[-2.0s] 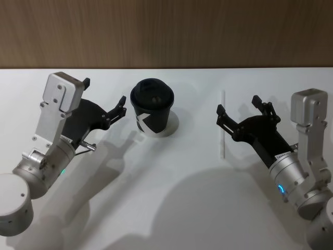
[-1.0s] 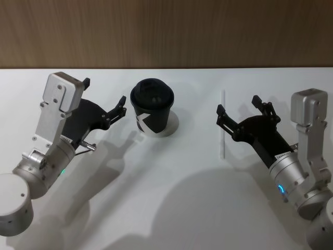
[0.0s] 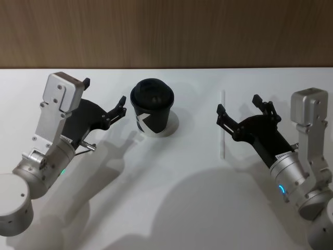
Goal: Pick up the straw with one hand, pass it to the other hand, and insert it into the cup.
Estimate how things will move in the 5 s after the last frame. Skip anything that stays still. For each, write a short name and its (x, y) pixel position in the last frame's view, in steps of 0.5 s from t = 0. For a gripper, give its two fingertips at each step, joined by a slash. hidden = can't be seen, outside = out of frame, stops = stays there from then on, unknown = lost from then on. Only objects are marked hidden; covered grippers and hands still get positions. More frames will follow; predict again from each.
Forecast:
white straw: (223, 124) (223, 124) (223, 124) (223, 124) (223, 124) (223, 124) (223, 124) (223, 124) (225, 124) (221, 126) (222, 111)
robot's right gripper: (221, 105)/(256, 95) (215, 112)/(250, 102) (203, 118)/(237, 108) (206, 113)/(239, 104) (214, 115)/(246, 107) (210, 123)/(243, 115) (213, 129)/(246, 122) (216, 132)/(244, 126) (222, 133)/(235, 130) (225, 136)/(228, 135) (229, 125)/(230, 125)

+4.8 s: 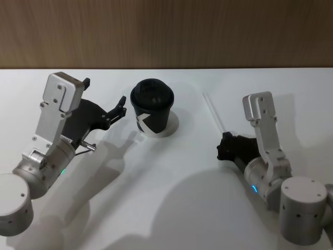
white straw: (221, 125) (225, 91) (226, 56) (221, 24) (206, 6) (190, 5) (176, 17) (176, 20) stops
robot's left gripper: (88, 80)/(123, 98) (88, 80)/(123, 98) (88, 80)/(123, 98) (88, 80)/(123, 98) (88, 80)/(123, 98) (88, 80)/(123, 98) (88, 80)/(123, 98) (88, 73)/(123, 91) (93, 47)/(129, 65) (109, 17)/(143, 33) outside/(166, 5)
robot's right gripper: (226, 133)/(227, 133) (233, 108)/(235, 107) (237, 72)/(239, 71) (231, 38)/(232, 37) (216, 14)/(217, 13) (193, 13)/(194, 12) (183, 24)/(184, 24) (184, 28)/(185, 28) stops

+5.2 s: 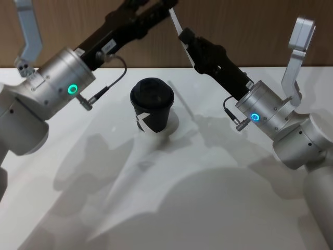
white straw: (176, 22) (176, 22) (176, 22) (176, 22) (176, 22) (176, 22) (176, 22) (176, 22) (175, 22) (170, 23) (158, 25)
robot's right gripper: (184, 30)/(185, 29) (184, 30)/(185, 29) (184, 30)/(185, 29) (184, 30)/(185, 29) (184, 30)/(185, 29) (184, 30)/(185, 29) (184, 30)/(185, 29) (184, 30)/(185, 29) (182, 29)/(185, 28) (177, 29)/(187, 25) (173, 34)/(192, 26)

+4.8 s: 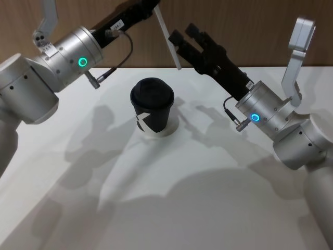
white straw: (162, 23) (151, 28) (149, 39) (147, 46) (150, 48) (153, 50) (153, 52) (154, 63) (155, 76) (158, 85) (160, 85)
robot's left gripper: outside outside (152, 7)/(153, 7) (152, 17)/(153, 18) (154, 19)/(156, 19) (160, 24)/(161, 25) (160, 26)/(161, 27) (161, 30)/(162, 31) (164, 39)/(168, 41) (160, 43)/(175, 51) (147, 44)/(173, 57)
robot's right gripper: (174, 31)/(190, 24) (173, 39)/(191, 29) (173, 43)/(191, 33) (173, 44)/(191, 34) (173, 44)/(191, 34) (173, 44)/(191, 34) (173, 44)/(191, 35) (173, 44)/(191, 35) (173, 44)/(191, 35) (173, 44)/(191, 35) (176, 49)/(194, 39)

